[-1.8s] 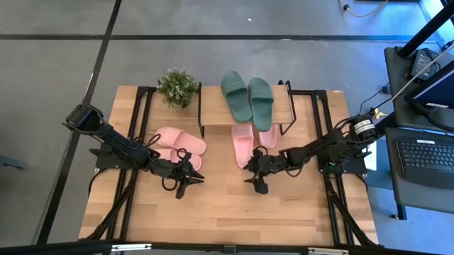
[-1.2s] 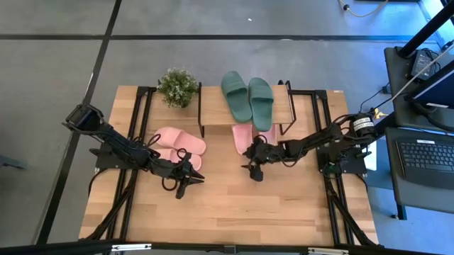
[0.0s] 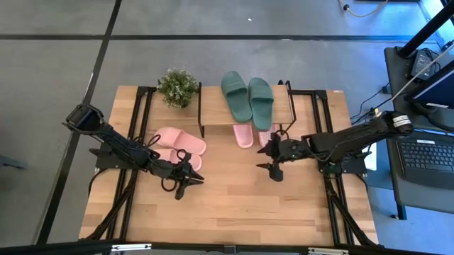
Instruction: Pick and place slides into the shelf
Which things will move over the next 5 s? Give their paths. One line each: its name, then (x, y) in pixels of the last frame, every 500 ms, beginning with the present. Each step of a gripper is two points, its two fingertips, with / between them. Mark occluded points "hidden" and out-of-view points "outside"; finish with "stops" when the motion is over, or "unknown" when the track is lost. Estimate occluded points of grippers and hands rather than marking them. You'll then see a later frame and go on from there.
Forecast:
robot's left gripper: (205, 180)/(204, 183) (206, 175)/(205, 177) (206, 171)/(206, 174) (206, 171)/(206, 174) (206, 171)/(206, 174) (206, 171)/(206, 174) (206, 171)/(206, 174) (201, 167)/(202, 170) (189, 152)/(190, 154) (188, 143)/(189, 145) (187, 143)/(190, 145)

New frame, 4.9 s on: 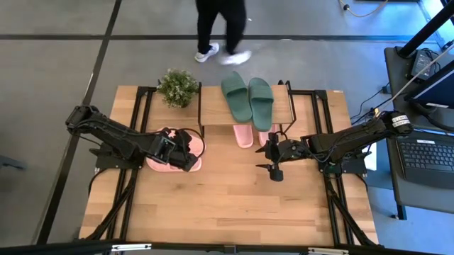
pink slide: (179, 141) (179, 141) (179, 141) (179, 141) (179, 141) (179, 141) (177, 141) (180, 147) (185, 159) (189, 170) (212, 171)
robot's left gripper: (188, 143)/(189, 145) (184, 143)/(190, 150) (183, 139)/(190, 146) (176, 135)/(184, 141) (171, 133)/(178, 139) (171, 133)/(178, 138) (168, 133)/(174, 137) (170, 136)/(171, 136) (171, 135)/(171, 135) (183, 159)/(183, 159) (213, 160)/(213, 160)

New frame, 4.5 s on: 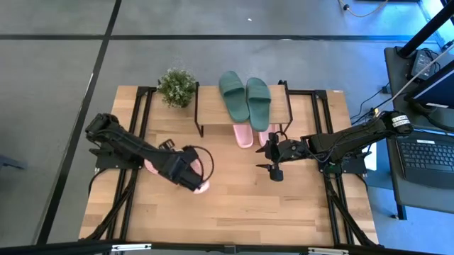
pink slide: (189, 170) (212, 171) (222, 162) (227, 151) (228, 144) stops
robot's left gripper: (183, 159)/(183, 159) (213, 160)/(213, 160) (222, 152)/(222, 152) (226, 141)/(226, 141) (228, 135)/(228, 135) (230, 134)/(230, 134) (229, 136)/(230, 137) (228, 135)/(229, 142) (231, 166)/(231, 173) (239, 184)/(238, 191) (235, 176)/(235, 183)

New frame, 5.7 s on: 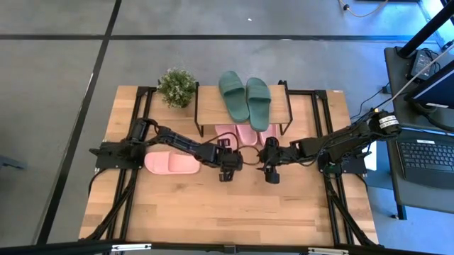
robot's left gripper: (232, 156)/(232, 163) (231, 152)/(231, 159) (230, 166)/(230, 174) (215, 158)/(216, 166) (198, 155)/(202, 162) (189, 157)/(194, 163) stops
robot's right gripper: (257, 169)/(257, 157) (256, 169)/(256, 158) (255, 170)/(256, 158) (256, 169)/(256, 158) (255, 169)/(255, 157) (254, 166)/(254, 154) (280, 116)/(289, 106) (288, 103)/(299, 97) (286, 103)/(297, 100) (289, 98)/(299, 96) (285, 102)/(295, 99)

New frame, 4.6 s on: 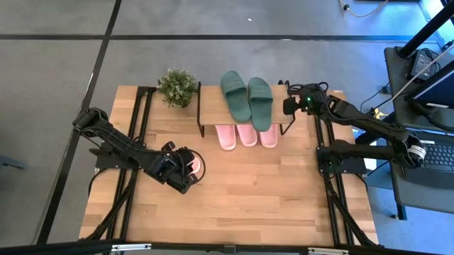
wooden shelf with black frame: (245, 107) (246, 107) (246, 112) (246, 118) (247, 121) (247, 121) (248, 121) (249, 123) (249, 124) (249, 123) (244, 120)
green slide: (236, 96) (236, 96) (237, 103) (237, 110) (238, 115) (238, 114) (238, 115) (239, 117) (239, 118) (239, 117) (236, 113)
green slide: (260, 103) (261, 103) (262, 108) (262, 112) stops
robot's left gripper: (189, 157)/(193, 163) (189, 156)/(193, 163) (189, 156)/(193, 163) (189, 156)/(193, 163) (189, 156)/(193, 163) (207, 164)/(211, 171) (214, 152)/(219, 158) (218, 167)/(221, 174) (216, 172)/(219, 179) (224, 164)/(227, 171) (217, 157)/(221, 163)
robot's right gripper: (288, 98)/(299, 96) (285, 102)/(295, 99) (286, 103)/(294, 101) (288, 103)/(290, 102) (288, 104)/(289, 103) (287, 104)/(290, 103) (287, 104)/(290, 103) (286, 105)/(290, 104) stops

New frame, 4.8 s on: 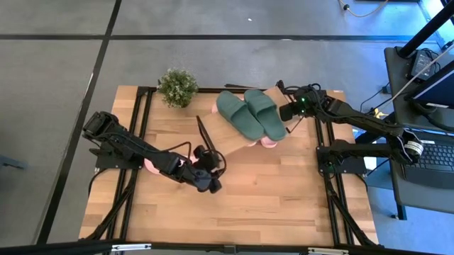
wooden shelf with black frame: (248, 122) (238, 118) (234, 115) (230, 112) stops
green slide: (239, 115) (231, 110) (226, 107) (222, 103) stops
green slide: (265, 114) (257, 113) (252, 111) (246, 109) (245, 110) stops
robot's left gripper: (222, 161)/(226, 168) (210, 149)/(214, 155) (203, 138)/(207, 144) (199, 136)/(203, 142) (197, 136)/(201, 142) (197, 142)/(202, 147) (197, 141)/(201, 147) (197, 141)/(201, 147) (197, 141)/(201, 147) (197, 145)/(201, 151) (192, 163)/(196, 170)
robot's right gripper: (286, 106)/(290, 104) (281, 110)/(285, 109) (276, 113)/(279, 112) (269, 113)/(272, 111) (266, 115)/(269, 113) (269, 115)/(272, 113) (270, 115)/(273, 113) (267, 115)/(275, 111) (267, 114)/(276, 109) (277, 105)/(286, 99) (280, 114)/(288, 106)

